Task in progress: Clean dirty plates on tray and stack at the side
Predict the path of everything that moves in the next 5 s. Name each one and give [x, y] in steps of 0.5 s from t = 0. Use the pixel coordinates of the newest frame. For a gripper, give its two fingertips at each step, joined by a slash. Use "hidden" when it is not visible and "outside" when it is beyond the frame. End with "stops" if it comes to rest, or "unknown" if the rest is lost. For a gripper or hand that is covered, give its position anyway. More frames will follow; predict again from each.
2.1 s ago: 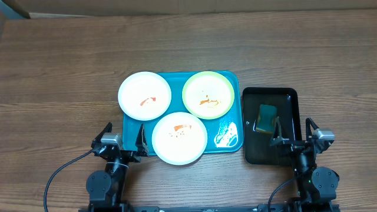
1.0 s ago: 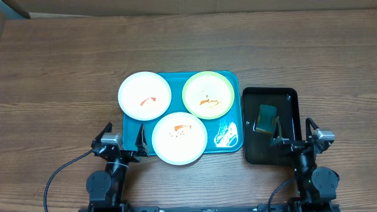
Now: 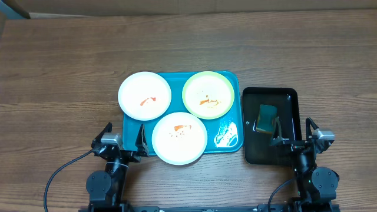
robot's left gripper: [112, 123]/[142, 125] [112, 123]/[142, 125] [112, 123]/[142, 125] [112, 123]/[142, 125] [112, 123]/[142, 125] [112, 124]/[142, 125] [111, 127]/[141, 126] [108, 122]/[139, 119] [129, 128]/[159, 131] [141, 136]/[161, 138] [147, 148]/[161, 147]
robot's right gripper: [279, 119]/[308, 120] [279, 119]/[308, 120] [279, 119]/[308, 120] [279, 119]/[308, 120] [279, 119]/[308, 120] [278, 119]/[308, 120] [279, 120]/[309, 122] [280, 116]/[311, 123] [273, 108]/[302, 115] [269, 111]/[295, 118] [269, 111]/[295, 118]

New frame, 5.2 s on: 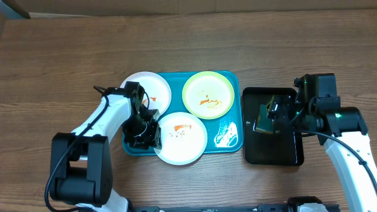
green and yellow sponge: [266, 119] [266, 119] [266, 119] [266, 119] [266, 119] [266, 119] [266, 119] [265, 118] [265, 115] [265, 111] [265, 108]
robot's left gripper: [149, 149]/[161, 148] [152, 145]/[158, 145] [154, 144]/[156, 144] stops
robot's right gripper: [269, 112]/[295, 118] [269, 112]/[295, 119] [269, 113]/[295, 119] [269, 113]/[295, 119] [270, 106]/[291, 111] [263, 117]/[279, 120] [262, 121]/[278, 124] [267, 123]/[269, 124] [268, 125]/[269, 125] [272, 113]/[273, 113] [267, 114]/[267, 114]

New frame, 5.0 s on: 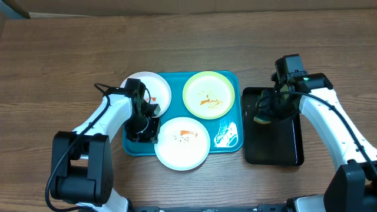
white plate with orange smear: [182, 144] [182, 144] [182, 144] [182, 144] [182, 144] [183, 144] [185, 147] [184, 146] [184, 142] [186, 135] [183, 142]
green and yellow sponge: [265, 108] [237, 115] [215, 118] [196, 118] [188, 126] [194, 128] [203, 138] [193, 139] [190, 133] [203, 125] [186, 124]
robot's right gripper: [267, 114]/[267, 114] [251, 118]/[252, 118] [207, 133]/[207, 133] [199, 117]/[200, 117] [180, 138]/[181, 138] [186, 136]/[187, 136] [211, 143]/[211, 143] [193, 129]/[197, 128] [197, 147]/[199, 146] [208, 128]/[210, 127] [188, 130]/[190, 129]

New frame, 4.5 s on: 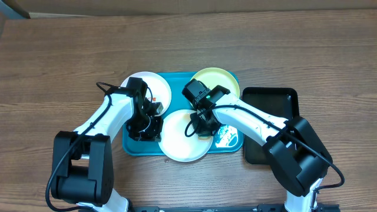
white plate with orange smear: [186, 135] [183, 142] [185, 141] [181, 141] [165, 125] [168, 118] [174, 110] [179, 102] [177, 100] [161, 101] [125, 105]
green and yellow sponge: [203, 125] [186, 124] [204, 135] [216, 111] [269, 102] [273, 120] stops
robot's left gripper: [159, 141]/[159, 141] [157, 141]/[157, 141] [158, 142]/[158, 142] [155, 140]/[155, 140] [140, 121]/[141, 121] [148, 110]/[148, 110] [160, 104]/[160, 104] [160, 100]/[160, 100] [159, 98]/[159, 98] [147, 97]/[147, 97] [89, 100]/[89, 100]
robot's right gripper: [208, 128]/[210, 127] [188, 130]/[190, 129] [209, 139]/[210, 139] [223, 116]/[223, 116] [274, 106]/[274, 106] [277, 124]/[277, 124] stops

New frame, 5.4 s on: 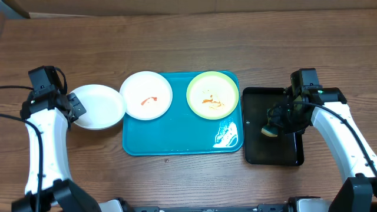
white plate with orange smear: [97, 107] [91, 110] [87, 116] stops
white plate with red smear: [146, 95] [151, 98] [152, 98] [152, 98] [152, 98] [152, 98] [152, 98] [152, 98] [161, 107] [167, 117] [168, 118]
robot's left gripper: [69, 115]/[69, 115] [64, 118]/[64, 118] [53, 122]/[69, 111] [111, 91]/[131, 90] [129, 72]/[149, 77] [134, 81]/[151, 86] [130, 82]/[148, 87] [131, 85]/[148, 89] [140, 101]/[146, 103] [144, 114]/[145, 114] [146, 122]/[147, 122]

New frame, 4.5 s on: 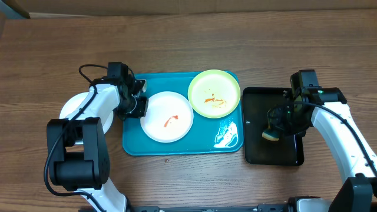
white plate with red smear: [167, 117] [168, 118] [169, 120] [170, 122] [170, 122] [170, 124] stops
green and yellow sponge: [273, 127] [271, 124] [269, 121] [268, 124] [265, 128] [247, 109] [196, 120] [174, 131] [177, 122] [182, 120] [180, 119]
robot's left gripper: [144, 114]/[145, 114] [146, 122]/[147, 122] [147, 123]/[147, 123] [147, 123]/[147, 123] [147, 123]/[147, 123] [147, 128]/[147, 128] [147, 131]/[147, 131] stops
robot's right gripper: [275, 130]/[277, 131] [272, 123]/[273, 123] [269, 135]/[269, 136] [272, 124]/[272, 124] [269, 138]/[269, 138] [252, 110]/[252, 110] [192, 123]/[192, 123] [175, 134]/[175, 134] [179, 131]/[179, 131] [192, 121]/[192, 121] [176, 132]/[177, 132]

